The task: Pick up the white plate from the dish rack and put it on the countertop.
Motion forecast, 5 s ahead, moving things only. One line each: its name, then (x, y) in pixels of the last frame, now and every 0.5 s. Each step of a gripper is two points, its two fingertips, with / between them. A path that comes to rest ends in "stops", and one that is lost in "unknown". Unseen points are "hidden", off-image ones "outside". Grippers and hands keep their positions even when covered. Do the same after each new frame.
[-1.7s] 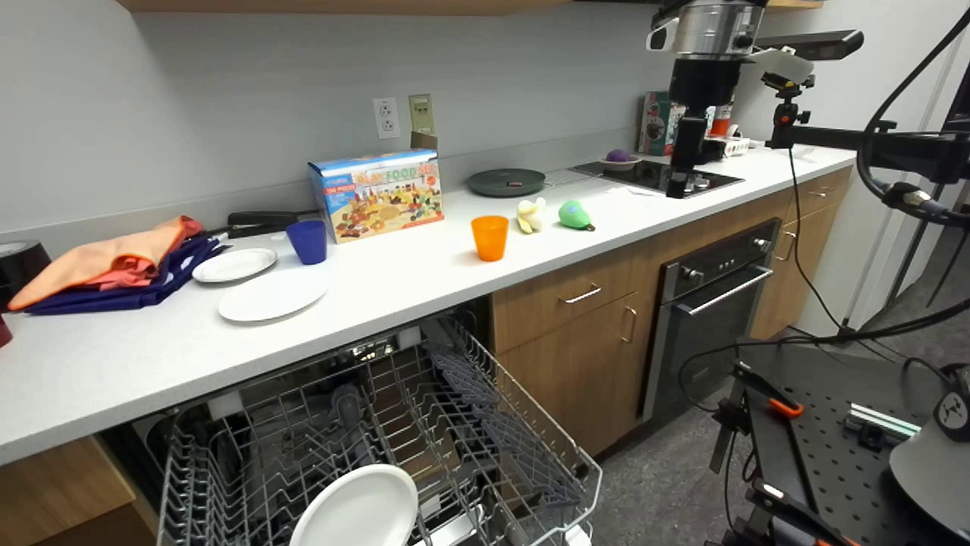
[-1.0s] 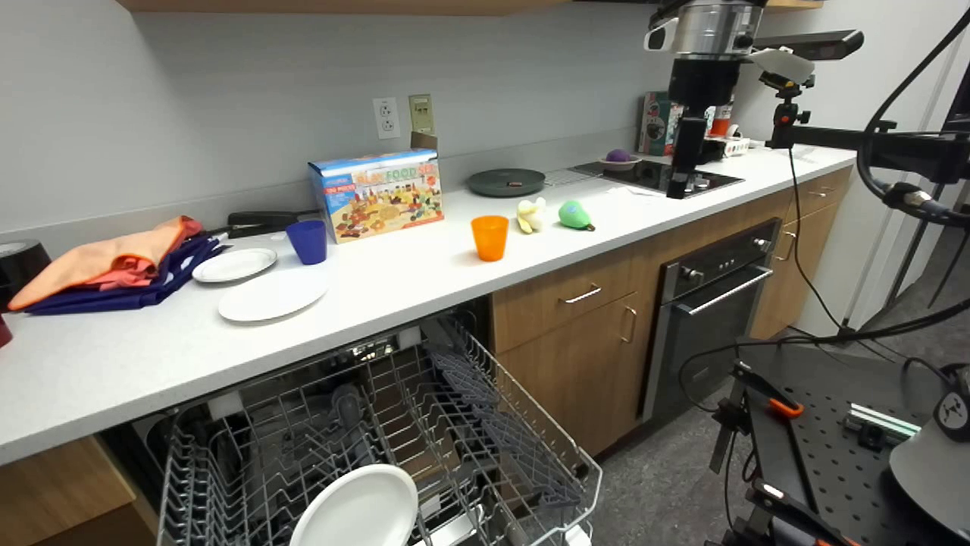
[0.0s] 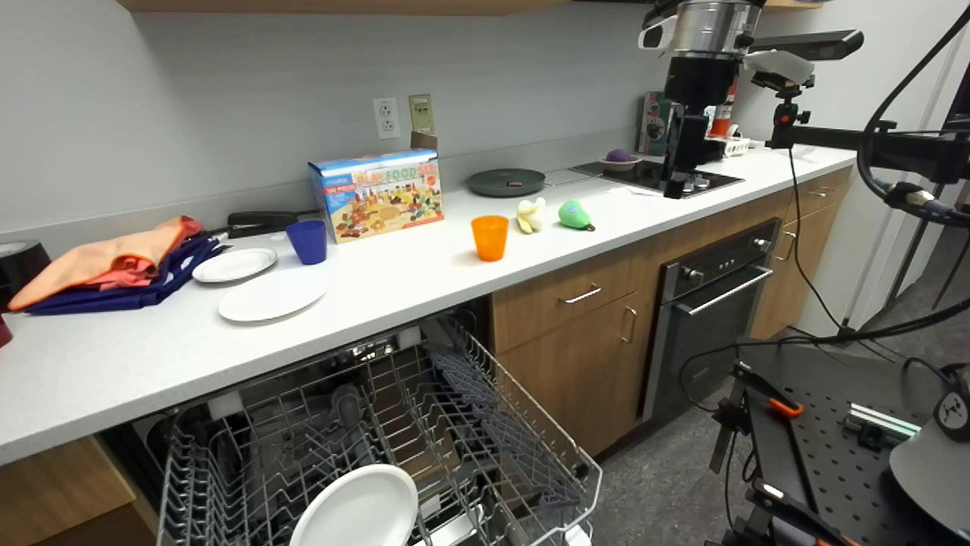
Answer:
gripper: (666, 180)/(670, 196) (666, 180)/(671, 196) (666, 180)/(671, 196) (666, 180)/(671, 196) (666, 180)/(671, 196) (651, 184)/(659, 203) (616, 194)/(627, 214) (615, 196)/(626, 217) (595, 197)/(604, 219) (511, 234)/(519, 260) (460, 295)/(477, 329)

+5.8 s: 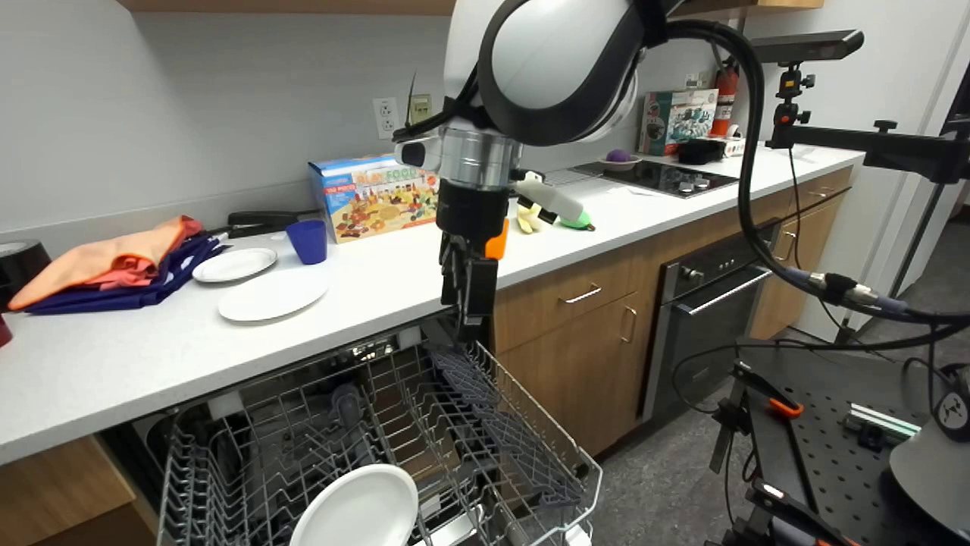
white plate: (353, 529) (353, 529) (353, 529) (353, 529) (353, 529) (353, 529) (353, 529) (352, 529) (338, 508) (306, 433) (288, 359)
gripper: (448, 303)/(465, 338) (430, 329)/(455, 370) (391, 370)/(409, 420) (375, 393)/(378, 446) (365, 423)/(363, 478) (369, 447)/(368, 503) (363, 460)/(362, 509) (356, 478)/(355, 495) (349, 463)/(348, 467) (321, 396)/(320, 399) (300, 306)/(298, 308)

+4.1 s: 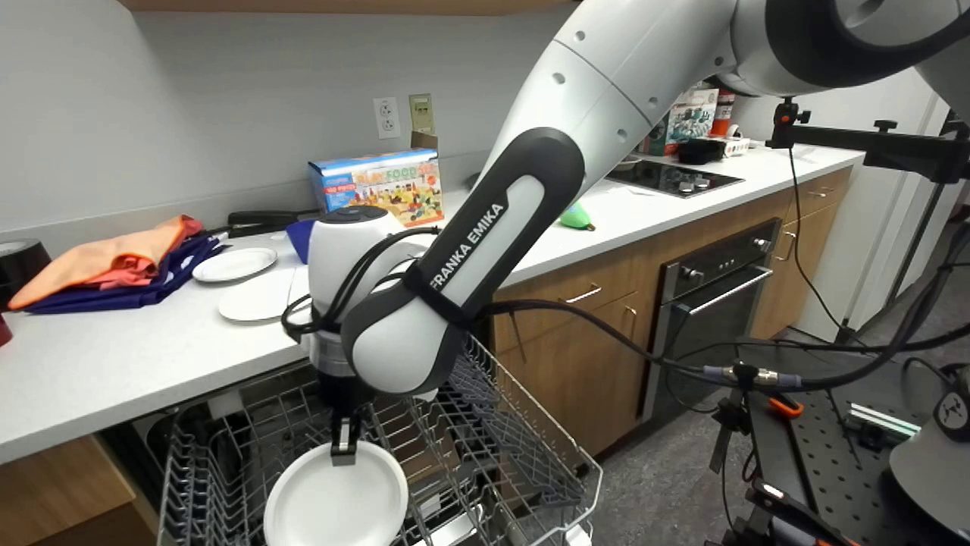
white plate: (336, 505) (301, 422) (292, 353) (322, 305) (352, 257) (372, 244) (386, 255) (403, 259) (413, 253) (409, 253) (396, 260)
gripper: (346, 458)/(346, 461) (317, 384)/(316, 387) (298, 296)/(297, 298) (321, 233)/(318, 235) (369, 213)/(367, 214) (407, 228)/(404, 229) (416, 238)/(413, 238) (440, 242)/(413, 251) (444, 232)/(402, 246) (441, 228)/(398, 242) (428, 209)/(388, 226)

